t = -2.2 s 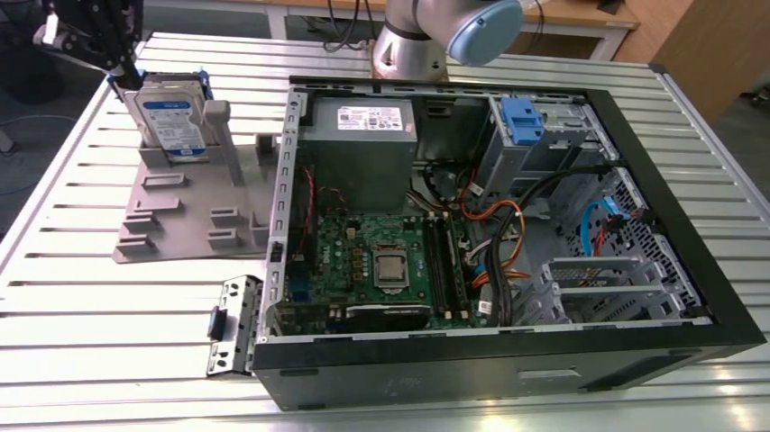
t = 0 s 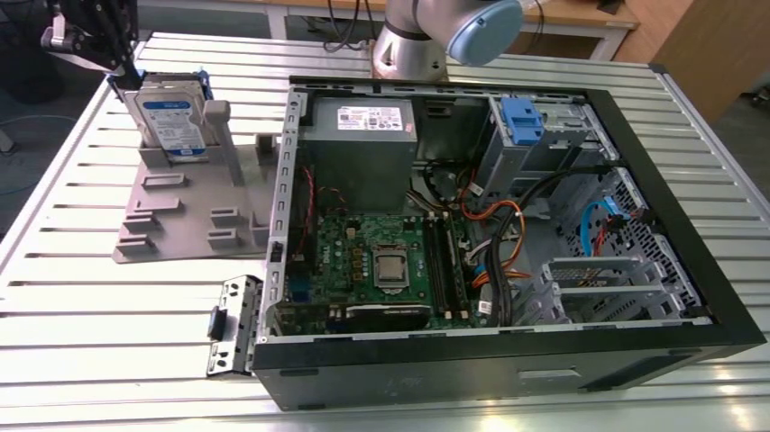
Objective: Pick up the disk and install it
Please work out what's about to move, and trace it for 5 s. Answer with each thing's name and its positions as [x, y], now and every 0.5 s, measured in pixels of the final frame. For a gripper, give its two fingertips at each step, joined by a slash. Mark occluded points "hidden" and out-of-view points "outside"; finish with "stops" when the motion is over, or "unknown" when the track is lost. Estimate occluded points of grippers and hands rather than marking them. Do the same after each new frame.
gripper: [131, 87]/[131, 87] [131, 86]/[131, 87] [135, 81]/[127, 92] [137, 78]/[125, 95] [137, 77]/[125, 94] [140, 72]/[128, 89] [142, 69]/[130, 85] [143, 67]/[132, 84] [145, 65]/[134, 81] [147, 60]/[136, 76] [151, 55]/[140, 70]

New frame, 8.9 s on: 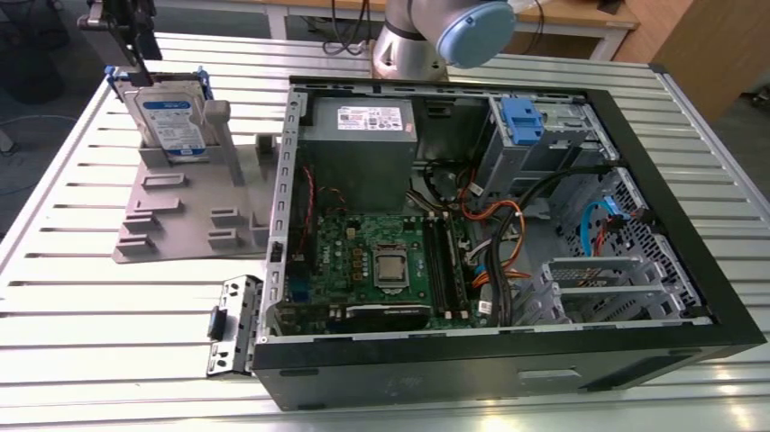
gripper: [153, 60]/[144, 85] [154, 62]/[145, 87] [155, 63]/[146, 88] [155, 65]/[146, 90] [156, 67]/[147, 92] [154, 68]/[145, 93] [153, 70]/[145, 94] [155, 75]/[148, 100] [158, 81]/[151, 105] [160, 86]/[152, 111] [161, 90]/[153, 115]

